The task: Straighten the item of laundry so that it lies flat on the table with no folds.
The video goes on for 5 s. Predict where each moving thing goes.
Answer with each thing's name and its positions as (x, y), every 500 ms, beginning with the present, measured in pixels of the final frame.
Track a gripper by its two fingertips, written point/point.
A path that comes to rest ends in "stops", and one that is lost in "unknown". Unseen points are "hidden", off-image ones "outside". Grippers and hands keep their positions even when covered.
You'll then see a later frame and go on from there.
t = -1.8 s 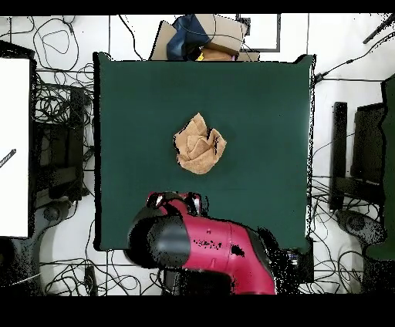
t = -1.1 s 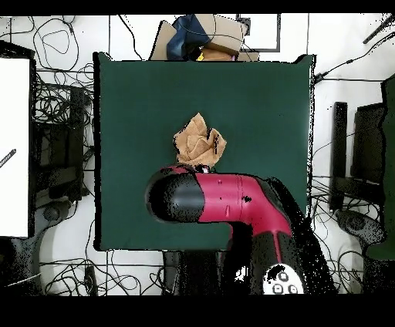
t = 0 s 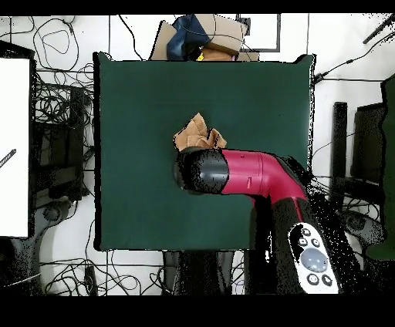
gripper: (192, 159)/(206, 157) (191, 148)/(205, 147) (190, 139)/(204, 138) (204, 126)/(218, 125) (212, 130)/(226, 130) (215, 133)/(228, 133) (214, 133)/(227, 133) (213, 133)/(226, 133) (208, 135)/(221, 135) (206, 140)/(219, 140) (206, 146)/(219, 146)

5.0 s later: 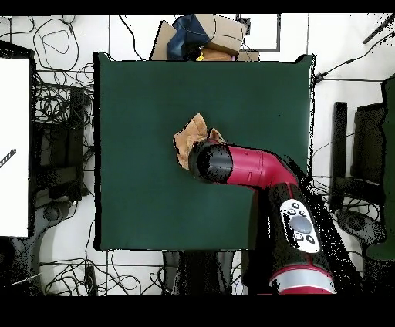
gripper: (206, 146)/(219, 146) (209, 146)/(222, 146) (208, 140)/(220, 140) (193, 142)/(205, 142) (182, 145)/(194, 144) (182, 147)/(194, 146) (193, 148)/(206, 148) (204, 142)/(216, 142) stops

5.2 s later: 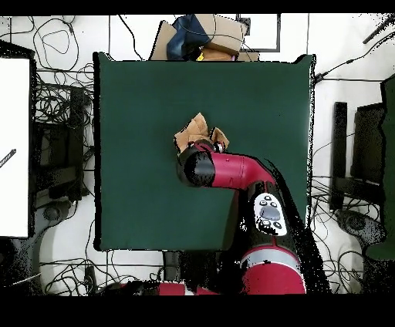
gripper: (202, 143)/(214, 143) (202, 142)/(214, 142) (203, 135)/(216, 135) (208, 126)/(220, 127) (210, 128)/(223, 129) (209, 130)/(221, 131) (206, 130)/(219, 131) (206, 131)/(219, 132) (206, 132)/(218, 133) (206, 133)/(218, 134) (205, 137)/(217, 138)

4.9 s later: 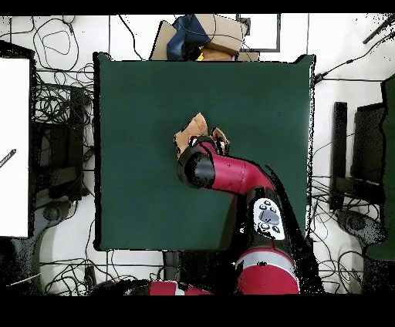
tan towel: (201, 146) (201, 146) (201, 146) (201, 146) (201, 146) (202, 146) (205, 147) (214, 143) (216, 144) (215, 144) (210, 144)
gripper: (205, 136)/(217, 137) (204, 139)/(216, 140) (204, 139)/(216, 140) (204, 139)/(216, 140) (210, 140)/(210, 140) (211, 140)/(211, 140) (220, 139)/(220, 139) (234, 143)/(234, 143) (235, 140)/(235, 140) (229, 144)/(229, 144) (211, 144)/(211, 144)

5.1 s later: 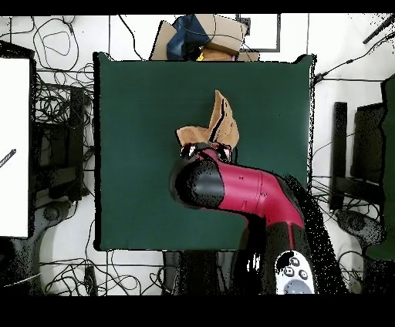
tan towel: (209, 144) (214, 144) (215, 143) (215, 144) (214, 149) (217, 153) (217, 153) (220, 154) (225, 162) stops
gripper: (211, 144)/(211, 144) (224, 147)/(224, 147) (241, 150)/(241, 150) (229, 163)/(229, 163) (224, 180)/(224, 180) (238, 187)/(238, 187) (237, 187)/(237, 187) (247, 189)/(247, 189) (259, 204)/(259, 204) (261, 212)/(261, 212) (264, 211)/(264, 211)

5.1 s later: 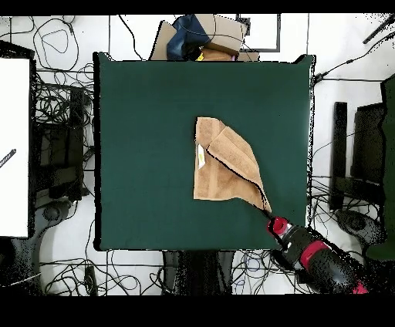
tan towel: (226, 165) (227, 165) (230, 168) (231, 169) (233, 169) (236, 171) (238, 172) (241, 173) (246, 175) (248, 176) (243, 175)
gripper: (264, 211)/(264, 211) (266, 211)/(266, 211) (275, 209)/(275, 209) (282, 204)/(282, 204) (288, 199)/(288, 199) (293, 197)/(293, 197) (299, 195)/(299, 195) (303, 192)/(303, 192) (306, 200)/(306, 200) (302, 202)/(302, 202) (272, 196)/(272, 196)

